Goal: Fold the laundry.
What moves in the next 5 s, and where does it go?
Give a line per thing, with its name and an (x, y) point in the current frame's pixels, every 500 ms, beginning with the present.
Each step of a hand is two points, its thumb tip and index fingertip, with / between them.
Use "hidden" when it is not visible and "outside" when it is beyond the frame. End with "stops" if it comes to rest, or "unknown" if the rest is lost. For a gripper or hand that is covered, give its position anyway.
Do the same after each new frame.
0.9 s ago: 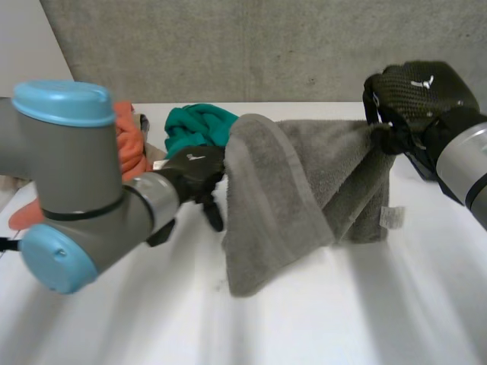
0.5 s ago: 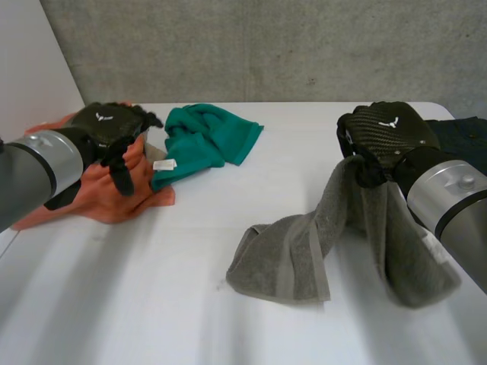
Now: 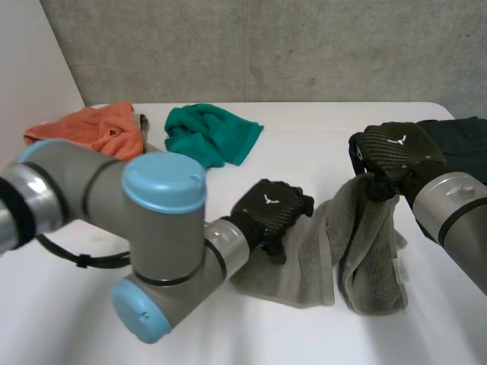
grey towel: (327, 252) (331, 256) (302, 221) (290, 222) (284, 222) (289, 217) (297, 215) (276, 191) (273, 209) (253, 203) (239, 195)
left robot hand: (280, 262)/(310, 214) (307, 268)/(327, 237) (186, 182)/(197, 161) (149, 192)/(176, 147) (145, 215)/(181, 168) (161, 235)/(194, 196) (185, 244)/(210, 216) (140, 162)/(157, 145) (139, 176)/(151, 158) (141, 164)/(149, 148) (140, 151)/(147, 136)
right robot hand: (373, 193)/(360, 175) (377, 200)/(364, 181) (374, 194)/(360, 171) (384, 245)/(363, 186) (384, 287)/(361, 231) (412, 240)/(399, 212) (435, 207)/(428, 191) (477, 187)/(474, 168) (449, 152)/(441, 138) (416, 210)/(401, 183) (383, 235)/(367, 202)

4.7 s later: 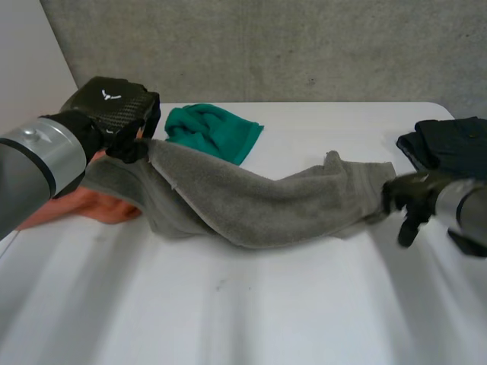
grey towel: (242, 198) (237, 193) (233, 189) (240, 192) (269, 161) (264, 90) (269, 173) (273, 190) (289, 202) (296, 205) (297, 202)
left robot hand: (140, 154)/(147, 139) (140, 148)/(147, 133) (139, 142)/(146, 127) (132, 146)/(140, 134) (121, 119)/(132, 108) (106, 83)/(116, 70) (136, 193)/(151, 171) (158, 226)/(175, 202) (134, 281)/(165, 247) (155, 266)/(185, 221) (168, 258)/(193, 219)
right robot hand: (405, 243)/(387, 208) (369, 230)/(354, 198) (333, 217)/(321, 188) (374, 195)/(362, 175) (461, 143)/(452, 125) (465, 108)/(458, 90) (449, 199)/(439, 178) (449, 217)/(440, 194) (476, 238)/(463, 220) (478, 226)/(471, 203) (485, 221)/(482, 198)

